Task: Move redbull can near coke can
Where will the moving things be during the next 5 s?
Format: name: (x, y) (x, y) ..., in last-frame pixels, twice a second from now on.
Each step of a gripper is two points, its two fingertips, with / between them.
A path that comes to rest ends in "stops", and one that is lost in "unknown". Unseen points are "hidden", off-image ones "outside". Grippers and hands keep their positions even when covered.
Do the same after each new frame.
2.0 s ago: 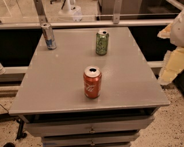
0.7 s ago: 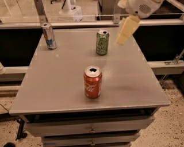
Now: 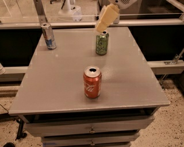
silver and blue Red Bull can: (49, 36) (49, 36) (49, 36) (49, 36) (49, 36) (49, 36) (49, 36) (50, 35) (51, 34) (65, 38) (79, 41)
robot gripper with yellow fingers: (97, 33)/(99, 8) (83, 30)/(86, 12) (69, 31)/(73, 16) (56, 33)/(60, 19) (42, 35)/(47, 22) (41, 39)/(45, 25) (39, 43)/(44, 29) (43, 39)/(46, 29) (46, 34)/(48, 29) (59, 37)/(63, 31) (73, 40)/(78, 34)

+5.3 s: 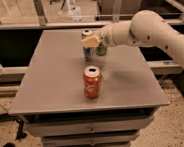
silver and blue Red Bull can: (88, 44) (105, 51) (118, 56) (123, 61) (121, 62) (117, 63) (116, 68) (115, 73) (112, 75) (109, 72) (105, 71)
robot gripper with yellow fingers: (82, 42)/(88, 35) (99, 49)/(105, 42) (112, 54)/(120, 47) (116, 60)/(125, 53) (115, 63)/(124, 55) (111, 64)/(121, 55) (110, 70)/(120, 59) (110, 75)/(119, 63) (108, 77)/(116, 64) (105, 75)/(111, 61) (105, 84)/(110, 52)

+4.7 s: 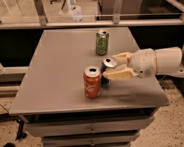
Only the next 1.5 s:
robot gripper with yellow fingers: (103, 75)/(109, 60) (106, 85)/(111, 51) (109, 88)/(112, 50) (126, 89)/(129, 50)

